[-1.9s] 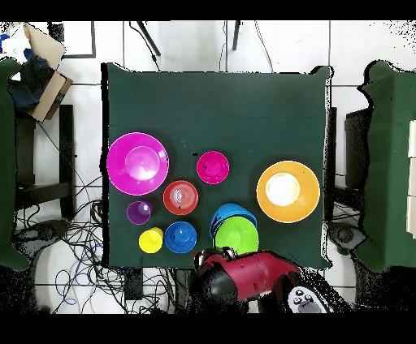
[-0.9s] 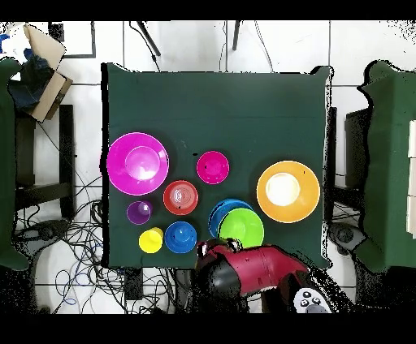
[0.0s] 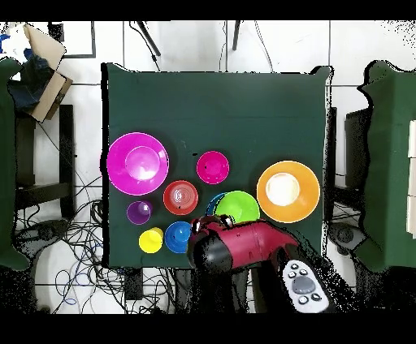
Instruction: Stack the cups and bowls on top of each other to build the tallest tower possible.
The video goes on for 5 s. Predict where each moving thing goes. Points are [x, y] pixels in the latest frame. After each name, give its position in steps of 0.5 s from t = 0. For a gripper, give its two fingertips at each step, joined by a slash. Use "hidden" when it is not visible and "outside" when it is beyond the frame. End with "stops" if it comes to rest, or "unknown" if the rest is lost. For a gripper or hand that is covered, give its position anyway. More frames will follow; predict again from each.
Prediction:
green bowl: [237, 214] [225, 218] [223, 219] [226, 218] [230, 218] [231, 218] [235, 216] [237, 214] [231, 214] stops
gripper: [213, 216]/[213, 216] [199, 222]/[199, 222] [200, 224]/[200, 224] [204, 225]/[204, 225] [207, 227]/[212, 226] [206, 227]/[218, 225] [211, 221]/[223, 220] [230, 215]/[243, 215] [236, 212]/[249, 212] [234, 211]/[248, 211] [247, 221]/[260, 223]

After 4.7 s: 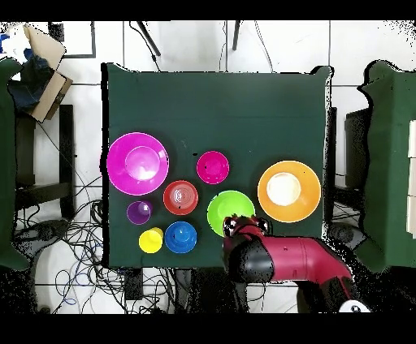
gripper: [239, 215]/[253, 216] [249, 226]/[262, 228] [241, 235]/[254, 234] [231, 244]/[244, 242] [225, 255]/[237, 253] [223, 264]/[235, 261] [227, 265]/[238, 263] [231, 264]/[242, 262] stops

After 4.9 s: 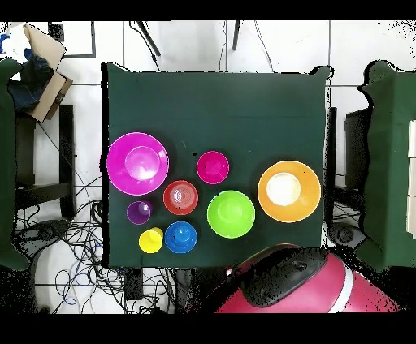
green bowl: [231, 214] [231, 214] [231, 214] [231, 214] [231, 214] [231, 214] [231, 214] [232, 211] [233, 208] [233, 204] [232, 201]
blue bowl: [231, 214] [231, 214] [231, 214] [231, 214] [231, 214] [231, 214] [231, 213] [232, 211] [233, 207] [233, 203] [232, 200]
gripper: [232, 266]/[243, 264] [231, 264]/[242, 262] [230, 258]/[241, 255] [231, 251]/[242, 248] [225, 247]/[236, 245] [218, 242]/[229, 240] [218, 238]/[229, 236] [223, 233]/[234, 231] [228, 229]/[240, 227] [229, 224]/[240, 223] [227, 221]/[238, 220]

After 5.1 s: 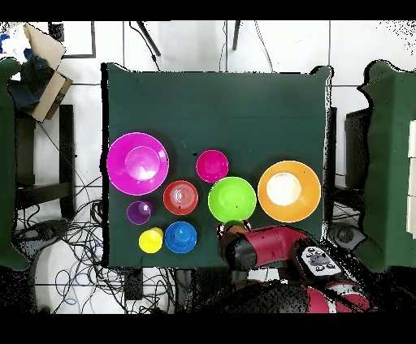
gripper: [227, 221]/[238, 220] [230, 219]/[242, 218] [243, 226]/[256, 226] [248, 224]/[261, 225] [238, 224]/[252, 223] [226, 224]/[239, 222] [215, 225]/[228, 223] [212, 227]/[225, 225] [214, 227]/[227, 225] [222, 226]/[235, 225] [233, 220]/[246, 220]

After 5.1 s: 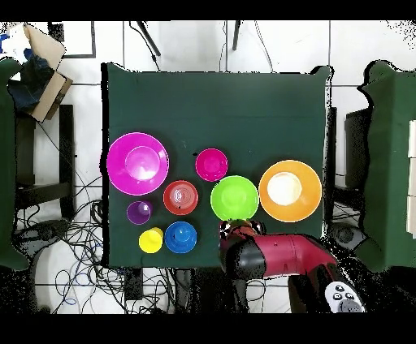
gripper: [233, 219]/[246, 219] [241, 209]/[254, 209] [248, 200]/[261, 200] [252, 189]/[265, 190] [256, 187]/[268, 188] [264, 191]/[277, 191] [264, 189]/[277, 188] [264, 189]/[277, 188] [259, 188]/[272, 188] [252, 183]/[265, 181] [254, 175]/[267, 174]

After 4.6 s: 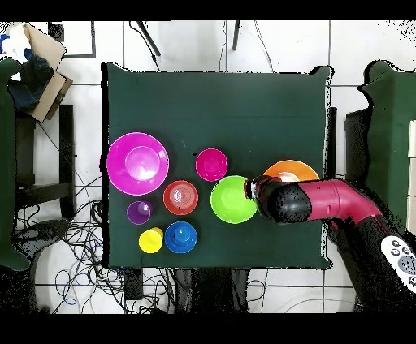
green bowl: [235, 199] [235, 199] [235, 199] [236, 198] [240, 194] [243, 191] [243, 191] [240, 192] [229, 193] stops
blue bowl: [234, 199] [234, 199] [234, 199] [236, 198] [238, 194] [239, 191] [239, 191] [237, 192] [229, 193] stops
large orange bowl: [291, 191] [291, 191] [291, 191] [291, 191] [295, 192] [298, 193] [299, 193] [302, 193] [304, 193] [306, 193] [301, 195]
pink cup: [212, 165] [212, 165] [212, 165] [212, 165] [212, 165] [212, 165] [212, 165] [210, 163] [203, 157] stops
gripper: [252, 181]/[264, 180] [255, 173]/[268, 172] [259, 174]/[272, 174] [258, 182]/[270, 182] [263, 184]/[276, 184] [265, 187]/[277, 187] [265, 188]/[277, 188] [272, 188]/[273, 188] [273, 187]/[275, 187] [274, 187]/[276, 187] [277, 192]/[277, 192]

